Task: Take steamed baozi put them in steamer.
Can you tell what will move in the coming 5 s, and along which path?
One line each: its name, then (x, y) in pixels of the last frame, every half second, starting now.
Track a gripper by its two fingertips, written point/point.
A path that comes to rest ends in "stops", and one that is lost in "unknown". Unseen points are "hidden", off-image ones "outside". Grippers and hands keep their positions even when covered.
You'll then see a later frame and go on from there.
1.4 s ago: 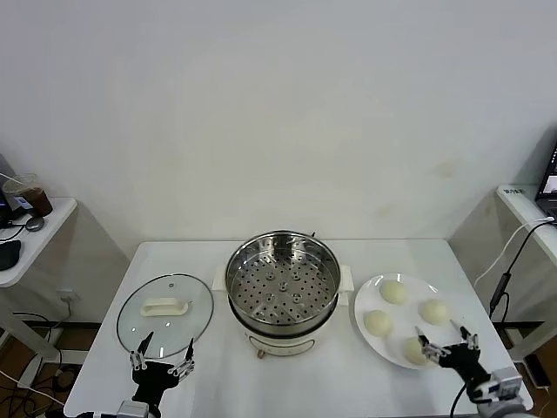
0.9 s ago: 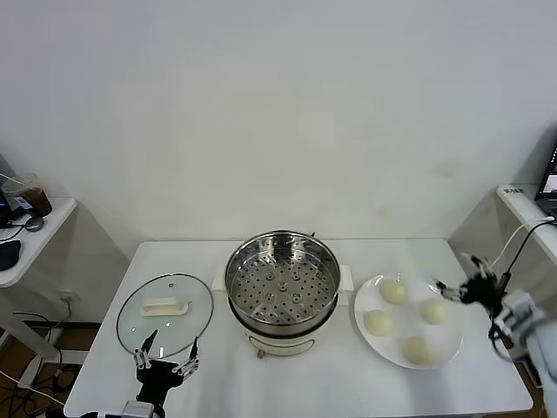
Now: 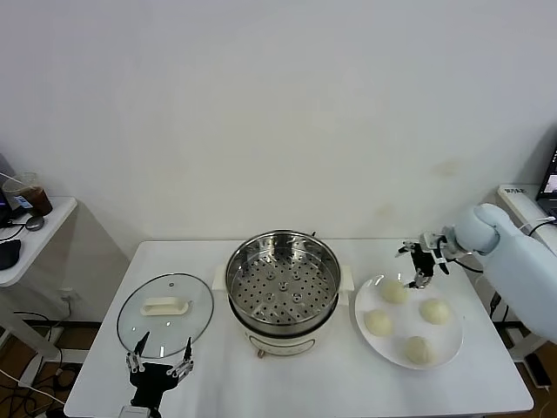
white baozi: (393, 292) (393, 292) (393, 292) (393, 292) (376, 266) (358, 240) (337, 235) (313, 242) (290, 250) (280, 258) (280, 258)
robot's right gripper: (396, 263)/(404, 291) (395, 273)/(403, 300) (391, 278)/(399, 304) (391, 282)/(399, 306) (391, 280)/(396, 295) (354, 231)/(362, 246) (293, 215)/(308, 226) (273, 238)/(291, 242) (272, 251)/(290, 254) (269, 256)/(293, 262) (266, 240)/(295, 254)

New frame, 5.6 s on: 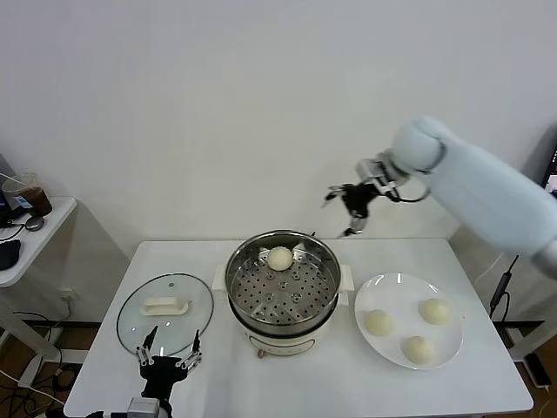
white baozi: (378, 322) (378, 322) (378, 322) (378, 322) (378, 322) (380, 320) (366, 303) (341, 274) (308, 261) (263, 272) (252, 279)
robot's right gripper: (344, 212)/(356, 243) (387, 266)/(397, 296) (376, 298)/(385, 328) (376, 307)/(384, 337) (373, 308)/(380, 337) (379, 315)/(383, 330) (387, 292)/(389, 303) (351, 255)/(354, 266) (293, 260)/(295, 271) (257, 272)/(259, 283) (245, 273)/(248, 292)

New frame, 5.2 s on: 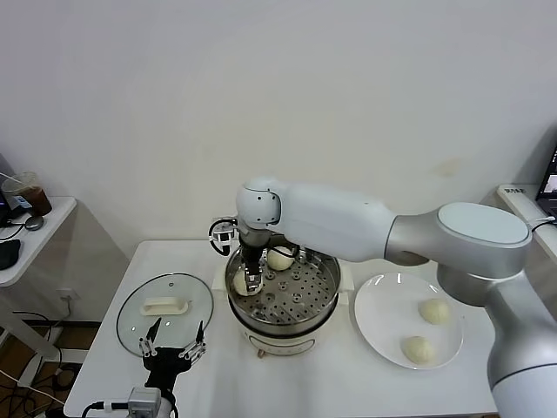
white baozi: (419, 350) (419, 350) (419, 350) (419, 350) (419, 350) (419, 350) (419, 350) (419, 348) (421, 335) (406, 301) (355, 255)
robot's left gripper: (160, 318)/(201, 321) (163, 320)/(203, 323) (160, 322)/(201, 326) (161, 328)/(201, 332) (161, 330)/(200, 333) (161, 331)/(199, 334) (162, 330)/(200, 333) (162, 330)/(200, 334) (162, 327)/(200, 330) (161, 320)/(200, 323) (154, 317)/(195, 319)
robot's right gripper: (246, 269)/(250, 294) (273, 246)/(279, 277) (374, 249)/(382, 281) (421, 306)/(435, 340) (425, 325)/(440, 358) (417, 329)/(432, 360) (414, 331)/(428, 362) (415, 338)/(425, 361) (420, 335)/(428, 353) (407, 291)/(414, 308) (343, 239)/(354, 254)

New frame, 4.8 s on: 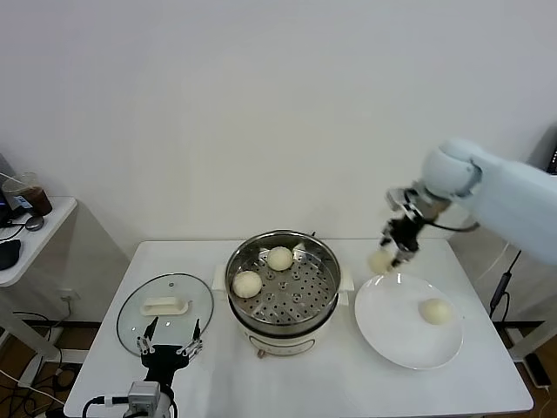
white baozi: (382, 261) (314, 246) (288, 273) (285, 301) (278, 309) stops
robot's left gripper: (157, 317)/(197, 320) (153, 317)/(194, 319) (153, 318)/(193, 320) (154, 316)/(195, 318) (155, 316)/(196, 318) (155, 317)/(195, 318) (154, 321)/(194, 323) (156, 331)/(196, 332) (155, 340)/(194, 341) (156, 342)/(195, 343) (157, 344)/(196, 345)
robot's right gripper: (373, 250)/(382, 266) (304, 241)/(320, 254) (279, 274)/(299, 277) (275, 303)/(294, 301) (267, 313)/(289, 310) (260, 293)/(296, 293) (322, 227)/(347, 255) (415, 260)/(428, 291) (437, 285)/(448, 314) (432, 293)/(442, 322) (431, 299)/(441, 327)

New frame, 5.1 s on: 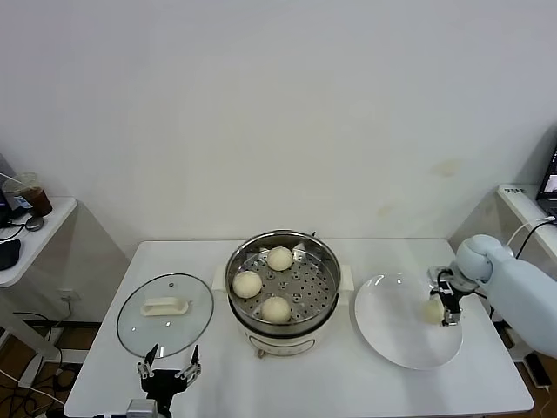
white baozi: (434, 311) (436, 309) (424, 290) (361, 246) (319, 251) (307, 267) (307, 276) stops
robot's left gripper: (158, 344)/(196, 345) (160, 343)/(198, 344) (160, 342)/(199, 344) (157, 331)/(196, 333) (158, 327)/(197, 329) (157, 326)/(196, 328) (157, 327)/(196, 328) (160, 326)/(198, 328) (152, 327)/(191, 326) (140, 317)/(181, 316) (116, 296)/(155, 305)
robot's right gripper: (431, 300)/(440, 327) (434, 303)/(439, 319) (420, 284)/(425, 299) (359, 242)/(363, 257) (313, 247)/(318, 263) (304, 261)/(309, 276) (306, 272)/(311, 287) (304, 256)/(314, 285) (315, 204)/(312, 237) (369, 180)/(343, 198) (449, 249)/(416, 247)

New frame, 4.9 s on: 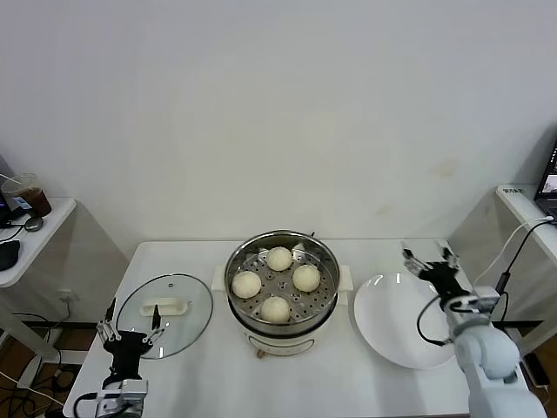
glass lid with cream handle: (164, 315) (164, 315) (164, 315) (164, 315) (164, 315) (164, 315) (160, 315) (164, 303) (170, 290) (176, 276) (248, 263)
robot's left gripper: (117, 301)/(158, 306) (151, 291)/(164, 311) (154, 292)/(159, 313) (155, 285)/(157, 306) (157, 281)/(159, 301) (153, 277)/(155, 295) (154, 284)/(155, 292) (143, 278)/(144, 281) (119, 265)/(121, 268) (146, 246)/(148, 249) (221, 233)/(222, 236)
robot's right gripper: (437, 237)/(405, 238) (469, 283)/(435, 277) (475, 302)/(441, 293) (475, 310)/(441, 300) (477, 315)/(443, 305) (475, 317)/(441, 307) (474, 316)/(440, 307) (472, 309)/(438, 300) (467, 305)/(433, 297) (460, 306)/(426, 299) (459, 310)/(425, 303)

